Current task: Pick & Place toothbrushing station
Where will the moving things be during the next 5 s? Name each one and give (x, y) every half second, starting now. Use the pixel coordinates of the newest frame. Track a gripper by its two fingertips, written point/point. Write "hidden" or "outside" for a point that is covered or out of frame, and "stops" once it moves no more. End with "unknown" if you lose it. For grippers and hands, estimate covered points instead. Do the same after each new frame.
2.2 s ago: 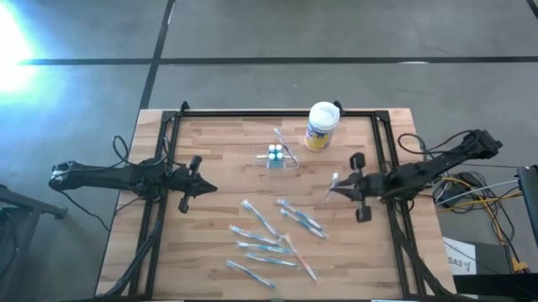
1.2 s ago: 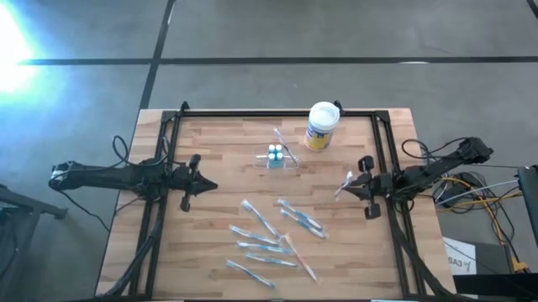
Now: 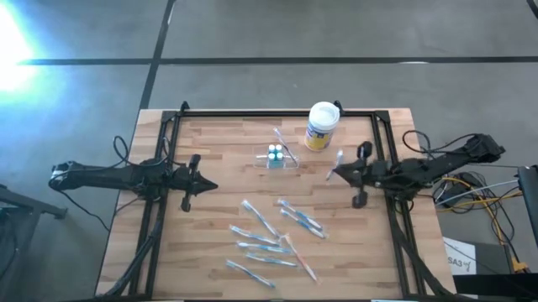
wrapped purple toothbrush: (335, 165) (298, 145) (287, 142) (285, 145) stops
robot's right gripper: (333, 168)/(333, 167) (293, 142)/(294, 141) (285, 139)/(286, 139) (285, 143)/(285, 142) (285, 146)/(285, 145) (285, 149)/(286, 149) (285, 150)/(286, 149) (283, 151)/(286, 147) (285, 147)/(290, 142) (310, 167)/(310, 162) (354, 164)/(354, 164)

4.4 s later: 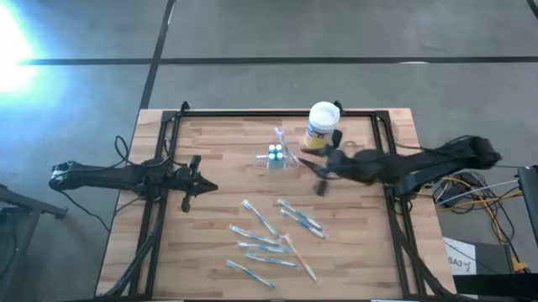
robot's right gripper: (299, 157)/(301, 150) (351, 163)/(351, 163) (362, 165)/(362, 165) (352, 176)/(352, 176) (348, 179)/(348, 179) (344, 182)/(344, 182) (341, 170)/(341, 170) (333, 163)/(333, 163) (317, 182)/(317, 182) (296, 208)/(299, 200) (298, 212)/(301, 204)

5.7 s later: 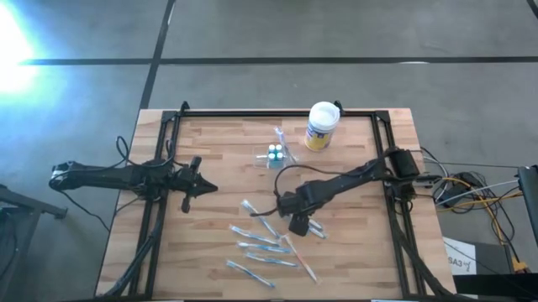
wrapped blue toothbrush: (300, 215) (301, 214) (299, 207) (273, 199) (267, 190) (266, 187) (265, 186) stops
robot's left gripper: (218, 189)/(218, 190) (218, 189)/(218, 190) (218, 189)/(218, 190) (218, 188)/(218, 190) (218, 182)/(217, 184) (226, 179)/(226, 181) (243, 170)/(242, 183) (263, 174)/(262, 187) (269, 177)/(267, 189) (269, 183)/(268, 190) (268, 188)/(268, 189)
robot's right gripper: (299, 218)/(302, 209) (300, 216)/(301, 211) (297, 210)/(298, 209) (271, 200)/(271, 200) (263, 192)/(263, 191) (267, 190)/(267, 189) (264, 187)/(264, 186) stops

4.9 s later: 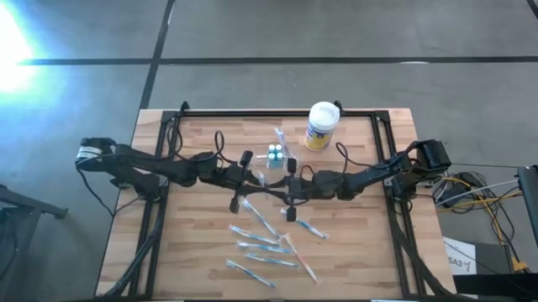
wrapped blue toothbrush: (264, 185) (253, 184) (224, 175) (194, 166) (195, 168) (200, 171) (189, 155) (223, 138) (249, 138) (255, 141) (257, 143)
robot's left gripper: (268, 187)/(268, 188) (254, 184)/(254, 185) (207, 172)/(207, 174) (192, 166)/(192, 167) (202, 167)/(202, 168) (207, 173)/(207, 174) (194, 154)/(194, 156) (228, 134)/(228, 136) (252, 130)/(252, 131) (261, 134)/(261, 135) (264, 138)/(265, 139)
robot's right gripper: (263, 188)/(263, 186) (266, 194)/(267, 183) (288, 198)/(288, 191) (320, 187)/(320, 187) (327, 183)/(327, 183) (326, 183)/(326, 182) stops

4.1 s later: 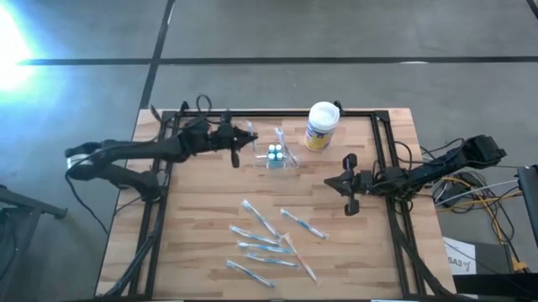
wrapped blue toothbrush: (253, 138) (255, 141) (257, 144) (260, 146) stops
robot's left gripper: (256, 133)/(256, 134) (262, 136)/(262, 137) (264, 138)/(265, 139) (264, 138)/(265, 141) (263, 135)/(265, 141) (234, 133)/(235, 141) (203, 152)/(203, 152) (207, 164)/(207, 164) (209, 165)/(209, 166) stops
robot's right gripper: (324, 181)/(324, 181) (324, 181)/(324, 181) (324, 180)/(324, 180) (324, 180)/(324, 180) (324, 180)/(324, 180) (324, 181)/(324, 180) (323, 183)/(323, 183) (320, 183)/(320, 182) (305, 198)/(305, 198) (306, 222)/(306, 220) (304, 232)/(307, 223)

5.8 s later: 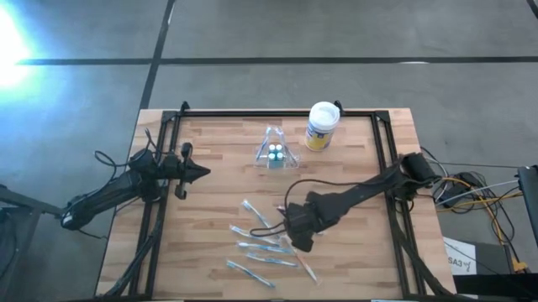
wrapped blue toothbrush: (303, 222) (302, 222) (302, 221) (303, 221) (299, 212) (310, 199) (335, 181) (344, 177) (343, 176) (335, 177) (319, 185)
robot's right gripper: (300, 229)/(302, 221) (306, 228)/(310, 216) (307, 226)/(311, 215) (310, 223)/(311, 218) (307, 213)/(307, 212) (310, 201)/(310, 200) (332, 184)/(332, 183) (340, 182)/(340, 181) (341, 181)/(341, 180) (331, 178)/(331, 177) (292, 190)/(292, 189)

